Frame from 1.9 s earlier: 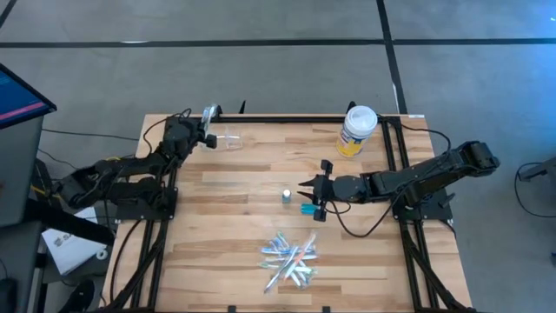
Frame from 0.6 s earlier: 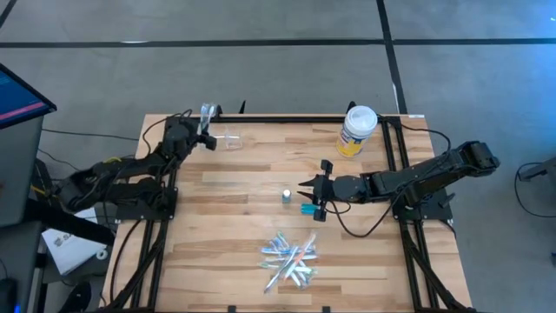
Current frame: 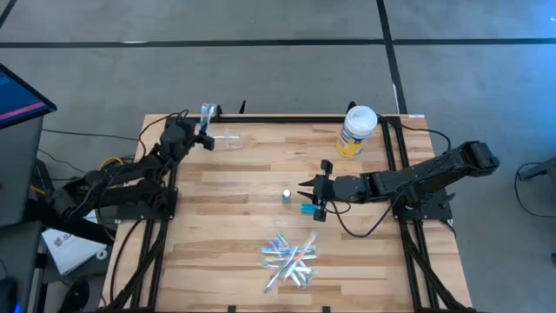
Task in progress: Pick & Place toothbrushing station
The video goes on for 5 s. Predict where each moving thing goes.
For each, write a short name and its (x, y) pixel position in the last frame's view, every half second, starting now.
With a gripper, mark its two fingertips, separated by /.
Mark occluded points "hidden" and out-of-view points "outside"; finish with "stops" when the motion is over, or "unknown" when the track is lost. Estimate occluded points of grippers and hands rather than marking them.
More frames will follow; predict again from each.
robot's left gripper: (198, 121)/(206, 124) (205, 129)/(213, 134) (227, 151)/(231, 158) (236, 168)/(238, 177) (246, 178)/(246, 187) (255, 184)/(255, 194) (268, 188)/(268, 198) (279, 190)/(279, 200) (284, 186)/(286, 196) stops

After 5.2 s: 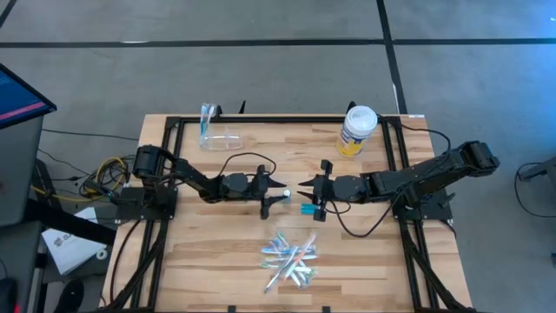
teal toothpaste tube with white cap: (287, 197) (287, 197) (287, 197) (287, 197) (287, 197) (287, 197) (288, 197) (270, 183) (253, 168) (238, 155) (227, 143)
robot's left gripper: (286, 186)/(287, 196) (286, 186)/(287, 196) (289, 185)/(290, 195) (291, 190)/(293, 200) (292, 189)/(293, 199) (292, 190)/(293, 198) (292, 191)/(292, 196) (288, 183)/(289, 187) (256, 160)/(258, 164) (235, 145)/(238, 148) (227, 134)/(231, 137)

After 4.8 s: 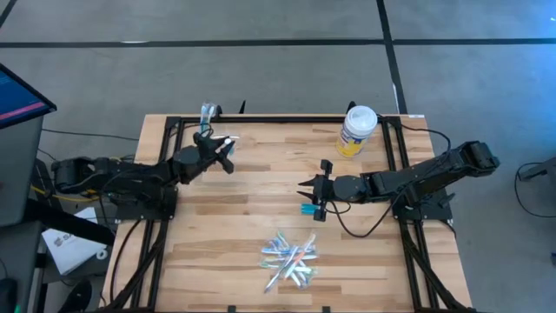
teal toothpaste tube with white cap: (229, 147) (222, 138) (215, 132) (213, 130) (214, 133) (216, 135) stops
robot's left gripper: (230, 138)/(234, 141) (222, 128)/(226, 131) (212, 122)/(216, 124) (212, 122)/(216, 124) (211, 124)/(216, 126) (213, 127)/(218, 128) (213, 127)/(218, 128) (213, 126)/(219, 128) (213, 126)/(219, 129) (213, 121)/(219, 124) (241, 145)/(244, 150)

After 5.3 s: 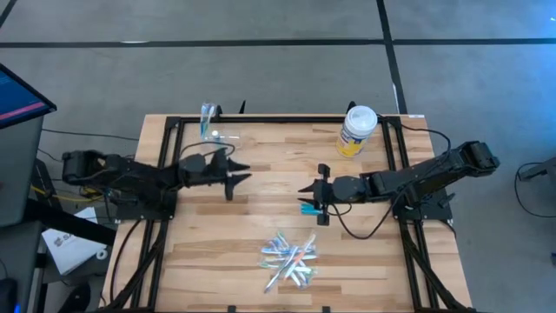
wrapped orange toothbrush: (300, 256) (300, 256) (300, 256) (299, 257) (299, 257) (298, 258) (298, 258) (296, 258) (295, 258) (291, 254) (285, 243)
robot's left gripper: (250, 167)/(252, 174) (252, 183)/(253, 190) stops
robot's right gripper: (298, 199)/(298, 193) (310, 219)/(310, 213) (315, 234)/(314, 228) (315, 238)/(315, 232) (317, 238)/(316, 233) (313, 239)/(312, 234) (312, 239)/(311, 234) (309, 239)/(309, 235) (308, 236)/(308, 236) (297, 227)/(297, 227) (284, 216)/(284, 216)

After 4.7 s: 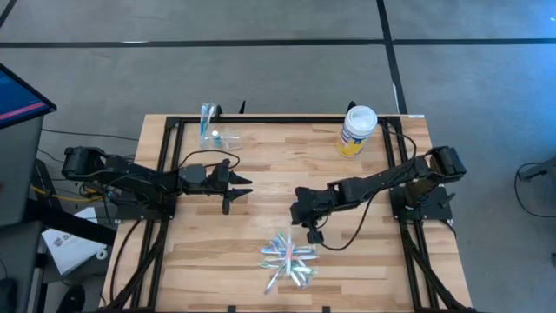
wrapped orange toothbrush: (288, 250) (283, 238) (275, 223) (267, 207) (263, 198) (262, 194) (263, 191) (263, 192) (257, 187) (246, 175) (238, 168)
robot's left gripper: (252, 183)/(253, 190) (253, 186)/(253, 193) (253, 185)/(253, 191) (253, 184)/(252, 191) (255, 183)/(254, 190) (263, 186)/(261, 193) (262, 187)/(262, 189) (262, 185)/(262, 186) (253, 176)/(253, 176) (242, 166)/(242, 166) (236, 161)/(236, 161)
robot's right gripper: (292, 224)/(292, 224) (280, 211)/(280, 211) (272, 202)/(272, 202) (265, 188)/(265, 188) (260, 181)/(260, 181) (260, 176)/(260, 176) (260, 176)/(260, 176) (260, 176)/(260, 175) (265, 176)/(265, 169) (266, 183)/(266, 178) (274, 195)/(273, 191)

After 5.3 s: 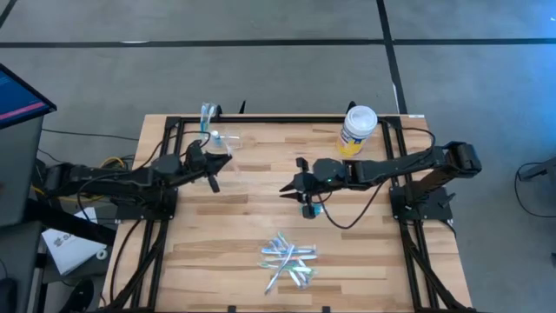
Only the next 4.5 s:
wrapped orange toothbrush: (234, 163) (220, 144) (206, 125) (196, 117) (198, 117) (198, 120) (197, 125) (196, 130) stops
robot's left gripper: (231, 155)/(231, 155) (216, 135)/(216, 135) (204, 122)/(204, 122) (192, 114)/(192, 114) (195, 114)/(195, 114) (198, 119)/(198, 119) (198, 124)/(198, 124) (196, 128)/(196, 128) (192, 126)/(196, 127) (188, 123)/(199, 126)
robot's right gripper: (280, 196)/(280, 192) (292, 195)/(292, 191) stops

